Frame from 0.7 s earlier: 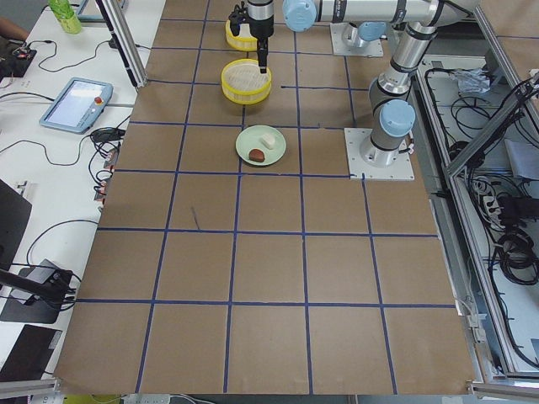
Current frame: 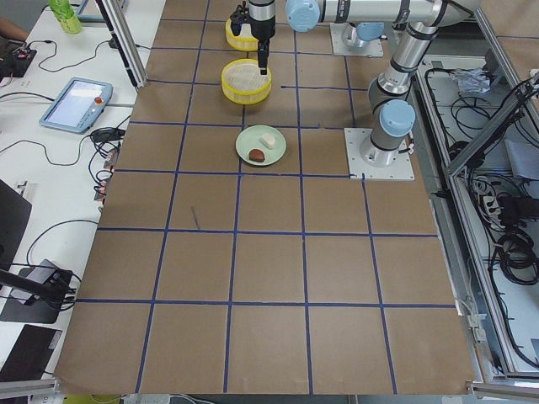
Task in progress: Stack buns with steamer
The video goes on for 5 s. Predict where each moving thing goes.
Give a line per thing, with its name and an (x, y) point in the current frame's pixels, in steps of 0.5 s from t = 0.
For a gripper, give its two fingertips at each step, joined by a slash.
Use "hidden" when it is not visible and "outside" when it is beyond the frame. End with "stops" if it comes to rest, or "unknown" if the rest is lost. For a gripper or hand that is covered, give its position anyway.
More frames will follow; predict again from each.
white bun: (268, 141) (268, 141) (268, 141) (268, 141) (268, 141) (260, 127) (252, 113) (248, 90) (245, 74) (247, 78) (248, 82)
yellow steamer basket: (245, 35) (246, 33) (247, 32) (248, 31) (248, 30) (248, 18) (248, 5) (248, 2) (247, 5) (243, 13) (241, 26)
right gripper: (264, 75)/(263, 70) (263, 100)/(260, 95) (262, 125)/(258, 120) (263, 141)/(258, 135) (269, 146)/(263, 139) (261, 129)/(256, 123) (254, 112)/(250, 107) (249, 89)/(246, 85) (244, 73)/(243, 68) (239, 80)/(239, 75) (236, 96)/(238, 90)

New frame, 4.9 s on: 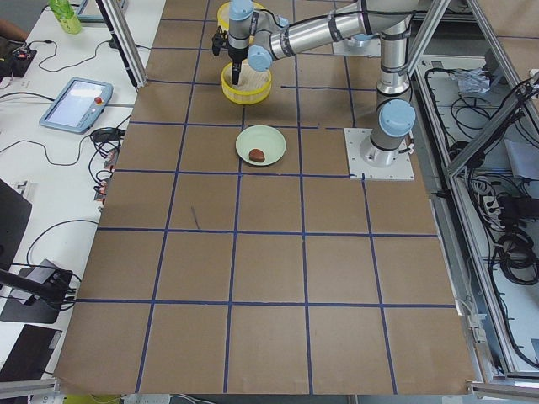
brown bun: (257, 156) (257, 156) (256, 155) (252, 153) (248, 151) (243, 136) (236, 104) (232, 74) (240, 59) (248, 54) (261, 69)
yellow steamer basket: (241, 19) (242, 41) (243, 57) (244, 61) (245, 64) stops
right gripper: (235, 85)/(236, 79) (240, 124)/(243, 119) (244, 152)/(248, 147) (245, 152)/(248, 147) (245, 152)/(248, 146) (243, 137)/(245, 132) (237, 105)/(239, 99) (233, 75)/(234, 70) (242, 60)/(243, 56) (248, 54)/(249, 50) (248, 64)/(249, 60)
left gripper: (241, 8)/(240, 3) (243, 30)/(242, 25) (244, 46)/(244, 41) (245, 50)/(245, 44) (246, 53)/(245, 47) (247, 55)/(246, 49) outside outside outside outside outside

